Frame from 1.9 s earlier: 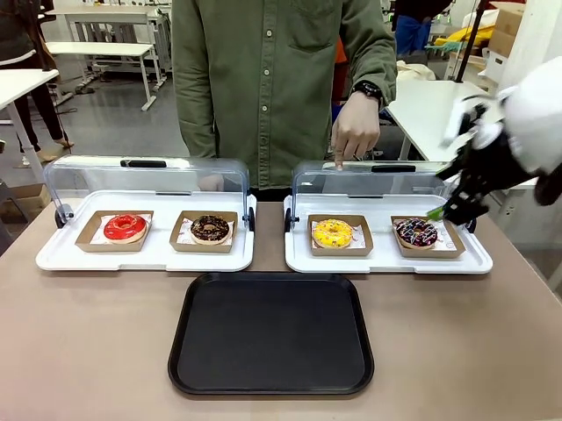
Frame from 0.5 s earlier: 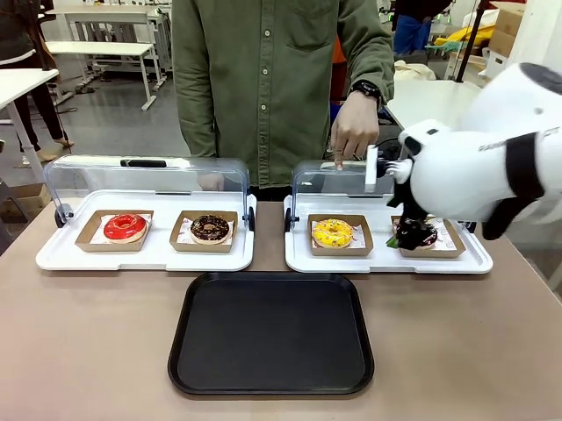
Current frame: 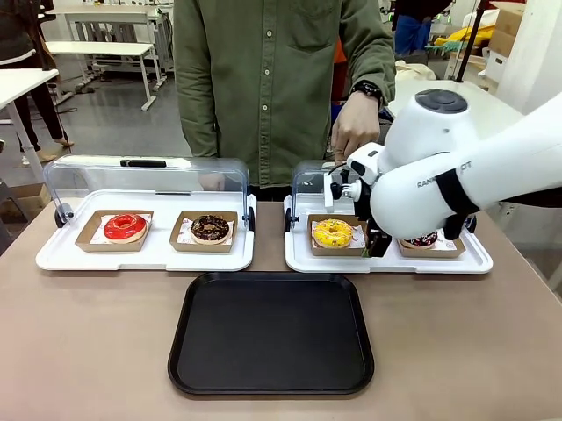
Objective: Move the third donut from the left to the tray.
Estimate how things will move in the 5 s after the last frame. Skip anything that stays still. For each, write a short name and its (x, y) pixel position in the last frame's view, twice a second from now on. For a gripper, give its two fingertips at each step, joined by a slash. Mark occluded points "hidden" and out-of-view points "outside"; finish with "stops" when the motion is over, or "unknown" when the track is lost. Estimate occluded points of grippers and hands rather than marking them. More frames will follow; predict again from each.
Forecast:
robot's right gripper: (362, 222)/(364, 255) (352, 223)/(354, 253) (362, 217)/(362, 247) (365, 224)/(366, 253) (364, 225)/(365, 254) (363, 225)/(364, 254) (363, 231)/(364, 262) (362, 233)/(363, 263) (360, 242)/(361, 259) (360, 246)/(361, 259) (361, 253)/(361, 253)

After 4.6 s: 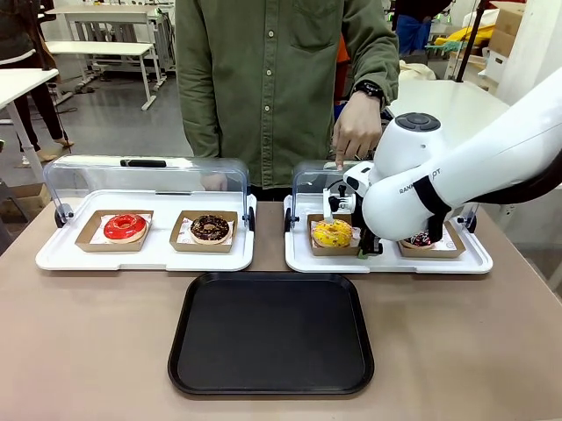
yellow donut in cardboard box: (337, 235) (341, 230) (345, 225) (350, 218) (350, 211) (315, 235) (284, 269) (275, 297) (273, 311) stops
robot's right gripper: (361, 248)/(361, 258) (361, 253)/(361, 253) (361, 254)/(361, 255) (374, 240)/(374, 240) (375, 239)/(375, 240) (337, 268)/(337, 269) (313, 302)/(313, 303) (304, 329)/(304, 330) (300, 344)/(300, 345) (300, 327)/(302, 364) (299, 316)/(299, 361)

